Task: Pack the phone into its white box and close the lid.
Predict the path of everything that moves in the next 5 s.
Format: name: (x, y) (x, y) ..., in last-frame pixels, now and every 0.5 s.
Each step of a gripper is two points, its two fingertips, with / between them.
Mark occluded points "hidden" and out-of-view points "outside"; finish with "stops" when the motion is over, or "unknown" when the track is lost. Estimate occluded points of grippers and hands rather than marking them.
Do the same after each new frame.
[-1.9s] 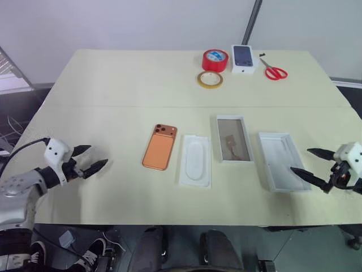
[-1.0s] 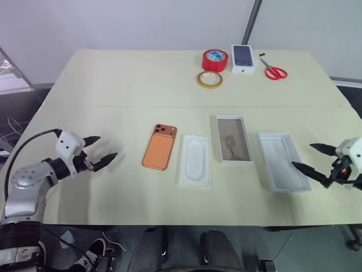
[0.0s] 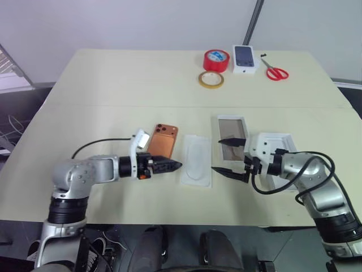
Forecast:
white moulded insert tray: (196, 160) (197, 160) (203, 157) (198, 146) (195, 134) (202, 138) (210, 141) (212, 147) (212, 151) stops
white box base with brown interior: (235, 139) (236, 140) (238, 141) (237, 141) (234, 143) (225, 146) (216, 150) (212, 152) stops
left gripper: (179, 164)/(183, 164) (193, 173)/(197, 172) (192, 170)/(194, 169) (186, 160)/(187, 160) (183, 150)/(184, 149) (190, 152)/(191, 152) (196, 155)/(198, 155) (199, 156)/(201, 155) (177, 137)/(181, 138) (150, 128)/(154, 128) (146, 140)/(148, 139)
right gripper: (218, 141)/(211, 167) (217, 141)/(210, 167) (219, 138)/(212, 164) (230, 144)/(224, 168) (240, 154)/(237, 170) (247, 153)/(242, 170) (253, 152)/(248, 170) (252, 141)/(244, 159) (222, 139)/(218, 147) (199, 141)/(199, 142) (184, 131)/(184, 132)

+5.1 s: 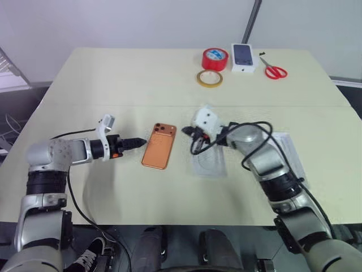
orange phone: (159, 146) (159, 146) (161, 144) (162, 143) (158, 143) (161, 142) (171, 127) (182, 128) (190, 141) (195, 142) (196, 143)
white moulded insert tray: (209, 150) (209, 150) (209, 150) (209, 150) (210, 150) (210, 150) (201, 147) (193, 144) stops
white box base with brown interior: (209, 151) (209, 151) (209, 151) (209, 151) (210, 151) (210, 151) (201, 148) (193, 146) stops
left gripper: (145, 142)/(147, 141) (151, 144)/(154, 142) (162, 148)/(169, 146) (162, 149)/(166, 148) (159, 149)/(162, 148) (161, 148)/(164, 146) (171, 134)/(174, 133) (183, 135)/(186, 133) (190, 147)/(193, 146) (195, 145)/(199, 144) (194, 142)/(198, 140)
right gripper: (182, 129)/(182, 130) (174, 143)/(174, 144) (173, 143)/(173, 145) (174, 143)/(174, 144) (195, 144)/(192, 163) (206, 167)/(207, 179) (200, 169)/(199, 173) (202, 158)/(200, 170) (220, 150)/(216, 167) (219, 148)/(214, 165) (219, 148)/(214, 163)

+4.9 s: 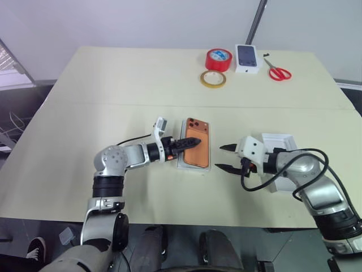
orange phone: (196, 143) (195, 144) (195, 144) (203, 148) (236, 162) (235, 163) (236, 163) (235, 163) (232, 162) stops
white moulded insert tray: (193, 145) (194, 145) (195, 145) (203, 148) hidden hidden hidden hidden hidden hidden hidden
white box base with brown interior: (193, 146) (194, 146) (195, 146) (203, 150) (237, 163) (236, 164) (236, 164) (235, 164) (232, 163) stops
white box lid with orange phone picture: (286, 163) (287, 163) (287, 164) (289, 165) (291, 165) (291, 165) (292, 167) (303, 165) (297, 163) (297, 162) (294, 162)
left gripper: (196, 143)/(201, 141) (183, 141)/(186, 139) (169, 137)/(171, 137) (187, 148)/(188, 148) (218, 162)/(219, 162) (217, 163)/(218, 163) (201, 141)/(206, 146) (183, 130)/(195, 145) (169, 129)/(176, 153) (169, 135)/(175, 162) (171, 138)/(177, 164)
right gripper: (219, 147)/(214, 164) (217, 148)/(213, 160) (216, 147)/(216, 150) (218, 152)/(218, 153) (253, 164)/(253, 165) (252, 164)/(252, 165) (261, 160)/(261, 162) (278, 155)/(271, 177) (280, 157)/(263, 169) (283, 164)/(263, 171) (281, 169)/(271, 171)

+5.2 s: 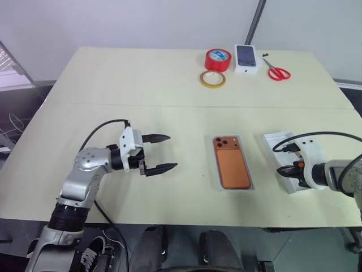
white box lid with orange phone picture: (292, 162) (270, 133) (217, 117) (199, 153) (206, 158) (228, 164) (230, 165) (231, 165) (231, 165) (232, 164) (235, 161)
left gripper: (171, 137)/(178, 164) (171, 132)/(179, 158) (169, 130)/(179, 146) (176, 139)/(177, 141) (197, 151)/(199, 152) (222, 152)/(223, 153) (199, 166)/(200, 167) (212, 158)/(213, 159) (216, 153)/(217, 154) (209, 161)/(210, 162) (215, 159)/(216, 160)
right gripper: (279, 170)/(277, 170) (261, 139)/(257, 138) (214, 126)/(211, 123) (199, 162)/(196, 160) (205, 161)/(202, 159) (259, 149)/(256, 148) (248, 149)/(248, 150) (246, 151)/(246, 153) (245, 149)/(244, 150) (248, 153)/(248, 154) (252, 155)/(252, 156)

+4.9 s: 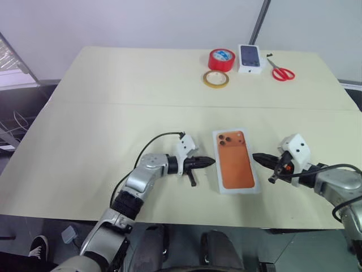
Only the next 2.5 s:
left gripper: (215, 160)/(216, 161) (215, 155)/(216, 157) (216, 154)/(217, 155) (217, 151)/(219, 152) (227, 140)/(229, 143) (188, 124)/(197, 139)
right gripper: (252, 154)/(252, 155) (252, 155)/(252, 156) (253, 155)/(253, 157) (250, 157)/(249, 158) (243, 157)/(240, 160) (253, 139)/(243, 155)

